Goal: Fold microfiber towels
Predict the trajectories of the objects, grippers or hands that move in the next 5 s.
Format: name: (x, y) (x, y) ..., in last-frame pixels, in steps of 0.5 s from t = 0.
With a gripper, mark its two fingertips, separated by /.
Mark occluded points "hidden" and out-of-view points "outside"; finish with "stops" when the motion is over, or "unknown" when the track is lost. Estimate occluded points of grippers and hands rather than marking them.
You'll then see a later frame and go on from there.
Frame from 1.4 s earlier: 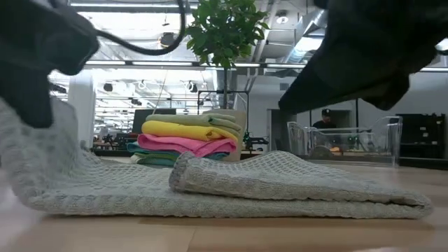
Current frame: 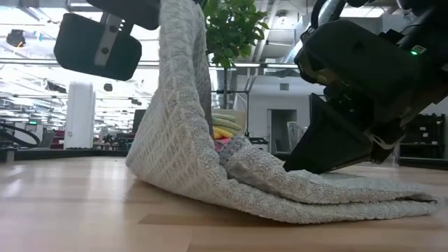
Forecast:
gray waffle-weave towel: (234, 154) (237, 158) (239, 162) (242, 167) (242, 165) (244, 169) (246, 168) (247, 174) (249, 182) stops
robot's left gripper: (191, 6)/(191, 6) (199, 36)/(199, 36) (266, 30)/(266, 30) (267, 70)/(267, 70) (272, 74)/(273, 73) (281, 92)/(281, 92) (293, 91)/(293, 91) (288, 103)/(307, 77) (296, 57)/(315, 20) (216, 7)/outside (195, 5)/outside
robot's right gripper: (284, 184)/(285, 185) (264, 179)/(265, 179) (251, 176)/(252, 176) (252, 157)/(253, 158) (288, 116)/(291, 119) (328, 89)/(329, 92) (331, 87)/(332, 90) (333, 86)/(334, 90) (318, 54)/(319, 58) (286, 171)/(287, 173) (311, 112)/(312, 114)

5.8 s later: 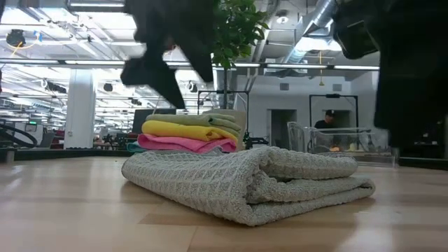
gray waffle-weave towel: (249, 183) (249, 183) (261, 186) (277, 189) (302, 194) (307, 195) (309, 195) (304, 192) (288, 156) (238, 105) (208, 102)
robot's left gripper: (182, 108)/(207, 82) (193, 135)/(219, 111) (183, 181)/(208, 167) (197, 194)/(219, 184) (226, 183)/(230, 181) (223, 185)/(235, 178) (230, 181)/(241, 174) (229, 181)/(240, 174) (233, 176)/(234, 176) (212, 98)/(212, 97) (180, 87)/(180, 87)
robot's right gripper: (383, 127)/(397, 146) (345, 117)/(367, 137) (368, 94)/(397, 124) (411, 107)/outside outside (425, 63)/outside (381, 126)/outside (321, 191)/(405, 241) (314, 187)/(319, 190) (274, 107)/(278, 109) (216, 71)/(218, 73)

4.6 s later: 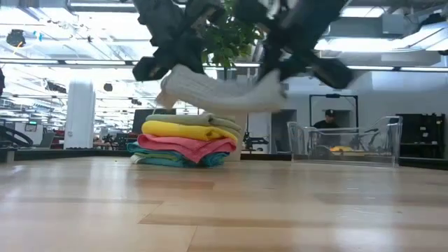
gray waffle-weave towel: (221, 93) (204, 104) (188, 115) (187, 119) (186, 123) (185, 127) (176, 128) (176, 127) (187, 113) (238, 89) (287, 70)
stack of colorful folded towels: (186, 141) (186, 142) (186, 143) (185, 144) (185, 146) (184, 147) (178, 148) (175, 146) (191, 137) (252, 116) (305, 97)
robot's left gripper: (203, 90)/(203, 90) (176, 91)/(176, 91) (168, 122)/(172, 121) (154, 123)/(169, 120) (154, 125)/(170, 122) (151, 147)/(168, 140) (152, 163)/(169, 152) (163, 165)/(169, 160) (172, 144)/(177, 138) (219, 105)/(223, 98) (278, 80)/(282, 74)
robot's right gripper: (256, 95)/(259, 97) (211, 75)/(213, 77) (204, 109)/(210, 112) (209, 104)/(232, 113) (214, 112)/(239, 122) (218, 140)/(242, 154) (188, 155)/(207, 173) (190, 157)/(200, 165) (206, 129)/(217, 135) (260, 103)/(271, 109) (313, 84)/(325, 88)

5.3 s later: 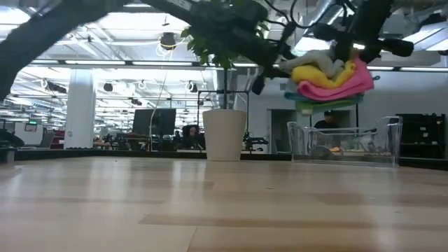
gray waffle-weave towel: (312, 64) (317, 85) (322, 107) (325, 119) (332, 118) (332, 118) (332, 119) (319, 120) stops
stack of colorful folded towels: (330, 88) (332, 109) (333, 130) (334, 140) (338, 142) (337, 142) (335, 143) (323, 142) stops
clear plastic bin: (344, 143) (344, 143) (343, 143) (348, 141) (357, 141) (354, 141) (351, 141) (336, 141) (330, 140) stops
green plant in white pot: (225, 79) (225, 79) (225, 79) (225, 79) (225, 79) (225, 79) (225, 79) (223, 79) (213, 79) (216, 79) (219, 79)
robot's left gripper: (303, 74)/(307, 68) (312, 96)/(315, 91) (309, 117)/(313, 113) (307, 130)/(312, 125) (312, 124)/(318, 117) (307, 122)/(317, 106) (298, 123)/(308, 107) (286, 123)/(299, 109) (276, 119)/(290, 106) (278, 109)/(294, 98) (272, 62)/(286, 46)
robot's right gripper: (336, 77)/(347, 79) (355, 96)/(366, 96) (349, 122)/(360, 123) (346, 138)/(358, 139) (347, 136)/(374, 138) (356, 115)/(385, 119) (327, 82)/(350, 91) (315, 120)/(339, 125) (317, 108)/(340, 114) (322, 102)/(344, 108) (327, 50)/(344, 62)

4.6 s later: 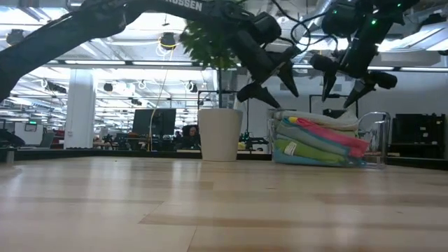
robot's left gripper: (281, 107)/(297, 96) (264, 36)/(276, 17) outside outside (118, 49)/(109, 24) (116, 54)/(103, 30) (115, 66)/(103, 44) stops
robot's right gripper: (322, 100)/(344, 106) (330, 28)/(343, 44) outside/(382, 12) (352, 32)/(347, 57) (349, 65)/(348, 85) (348, 72)/(348, 90) stops

